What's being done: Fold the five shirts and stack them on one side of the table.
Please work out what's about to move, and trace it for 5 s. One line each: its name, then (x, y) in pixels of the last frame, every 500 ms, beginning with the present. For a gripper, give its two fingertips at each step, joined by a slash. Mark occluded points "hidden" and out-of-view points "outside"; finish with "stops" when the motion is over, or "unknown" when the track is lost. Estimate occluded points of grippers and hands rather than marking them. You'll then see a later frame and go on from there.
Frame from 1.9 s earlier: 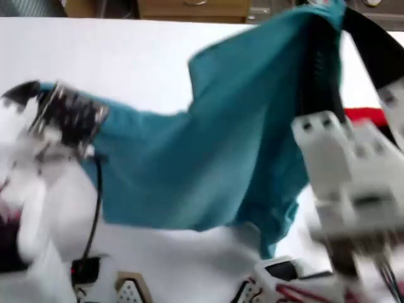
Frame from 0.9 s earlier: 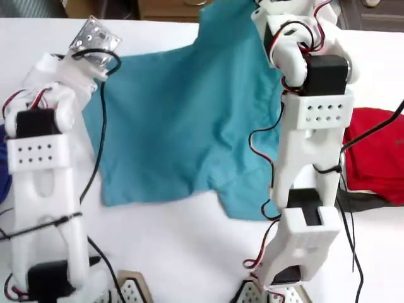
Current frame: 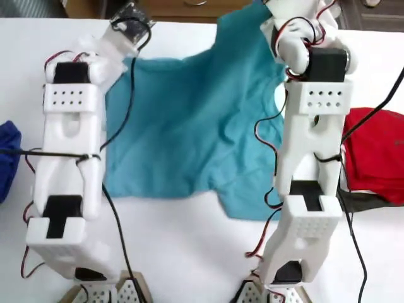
teal shirt: (206, 121) (208, 142) (210, 150) (211, 154) (210, 157) (209, 159) stops
left gripper: (103, 62)/(107, 66) (108, 103)/(112, 106) (112, 123)/(115, 126) (116, 153)/(120, 156) (118, 169)/(121, 172) (120, 184)/(123, 187) (119, 187)/(122, 190) (116, 186)/(119, 189) (115, 187)/(118, 190) (114, 188)/(118, 191) (114, 191)/(117, 194)
right gripper: (278, 22)/(283, 22) (279, 65)/(283, 65) (278, 88)/(282, 88) (278, 128)/(283, 127) (281, 153)/(285, 152) (284, 178)/(288, 176) (285, 183)/(289, 181) (286, 180)/(290, 178) (287, 181)/(291, 180) (288, 183)/(292, 182) (288, 187)/(292, 186)

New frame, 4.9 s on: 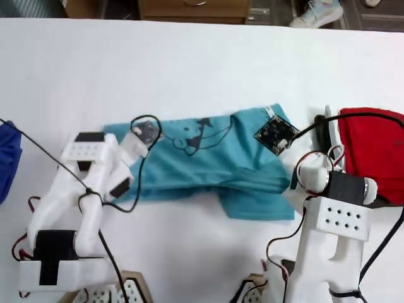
left gripper: (114, 189)/(117, 193) (114, 197)/(117, 199) (113, 199)/(124, 207) (113, 191)/(127, 202) (116, 179)/(126, 187) (119, 167)/(125, 172) stops
right gripper: (289, 185)/(293, 183) (284, 198)/(288, 195) (283, 205)/(286, 196) (274, 206)/(277, 193) (259, 206)/(262, 193) (244, 206)/(247, 193) (249, 191)/(251, 179) (251, 189)/(253, 178) (245, 207)/(248, 197) (257, 177)/(260, 170) (263, 139)/(266, 134)

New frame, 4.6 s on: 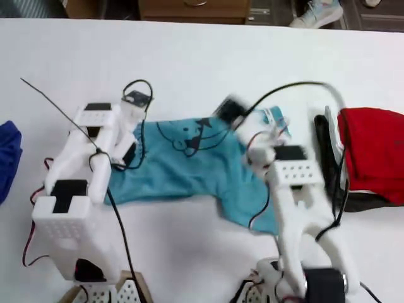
teal shirt: (210, 165) (210, 165) (210, 165) (208, 162) (208, 162) (206, 161) (204, 159) (201, 158) stops
left gripper: (119, 165)/(124, 169) (119, 165)/(124, 169) (117, 165)/(122, 169) (100, 146)/(104, 150) (115, 138)/(119, 141) (116, 133)/(121, 136) (109, 131)/(113, 134) (100, 127)/(104, 130) (95, 118)/(100, 121) (101, 154)/(105, 157) (102, 166)/(106, 169)
right gripper: (261, 169)/(264, 162) (263, 131)/(267, 128) (276, 136)/(280, 133) (282, 132)/(285, 129) (267, 119)/(270, 116) (266, 119)/(269, 116) (273, 125)/(276, 122) (273, 120)/(276, 117) (266, 103)/(269, 100) (268, 111)/(271, 107) (264, 144)/(268, 139)

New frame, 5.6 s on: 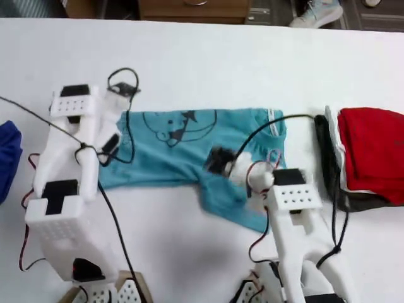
teal shirt: (200, 158) (200, 158) (200, 158) (200, 158) (200, 158) (200, 158) (200, 158) (199, 158) (198, 157) (195, 153) (192, 150)
left gripper: (100, 163)/(105, 166) (98, 154)/(102, 157) (95, 145)/(100, 148) (95, 145)/(100, 148) (95, 145)/(100, 148) (95, 145)/(100, 148) (95, 145)/(100, 148) (95, 145)/(100, 148) (94, 145)/(99, 148) (89, 145)/(93, 149) (89, 147)/(94, 150)
right gripper: (256, 204)/(259, 196) (253, 214)/(257, 202) (251, 225)/(254, 208) (250, 225)/(253, 211) (249, 226)/(252, 214) (249, 224)/(252, 212) (250, 221)/(254, 206) (250, 221)/(253, 212) (249, 217)/(252, 213) (247, 201)/(250, 197) (244, 183)/(247, 179)

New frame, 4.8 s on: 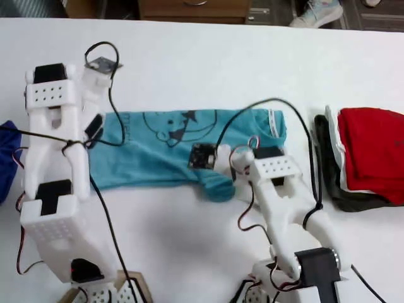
teal shirt: (193, 151) (190, 149) (187, 146) (185, 144) stops
left gripper: (86, 146)/(90, 149) (95, 149)/(99, 153) (104, 153)/(108, 156) (109, 155)/(114, 158) (109, 155)/(114, 158) (109, 155)/(114, 158) (109, 155)/(114, 158) (109, 153)/(114, 156) (109, 147)/(114, 151) (92, 140)/(111, 151) (72, 141)/(98, 150)
right gripper: (246, 191)/(249, 187) (242, 171)/(244, 167) (237, 151)/(239, 148) (235, 142)/(236, 136) (237, 149)/(236, 137) (238, 156)/(235, 138) (248, 139)/(245, 123) (250, 123)/(249, 109) (252, 104)/(253, 91) (269, 92)/(271, 80) (309, 89)/(311, 77)

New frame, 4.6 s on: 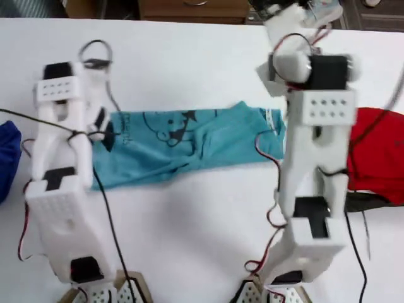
teal shirt: (184, 143) (184, 143) (184, 143) (184, 143) (174, 143) (156, 144) (168, 142) (187, 140) (199, 138) stops
left gripper: (88, 138)/(110, 151) (68, 141)/(95, 150) (79, 145)/(103, 153) (83, 148)/(106, 155) (82, 150)/(91, 154) (80, 138)/(84, 141) (125, 133)/(129, 137) (182, 132)/(186, 135) (219, 131)/(222, 134) (224, 129)/(228, 132) (229, 128)/(232, 131)
right gripper: (273, 90)/(275, 78) (318, 89)/(320, 77) (318, 89)/(320, 77) (318, 89)/(320, 77) (318, 89)/(320, 77) (318, 89)/(320, 77) (342, 92)/(345, 80) (373, 95)/(377, 83) (392, 97)/(396, 85) stops

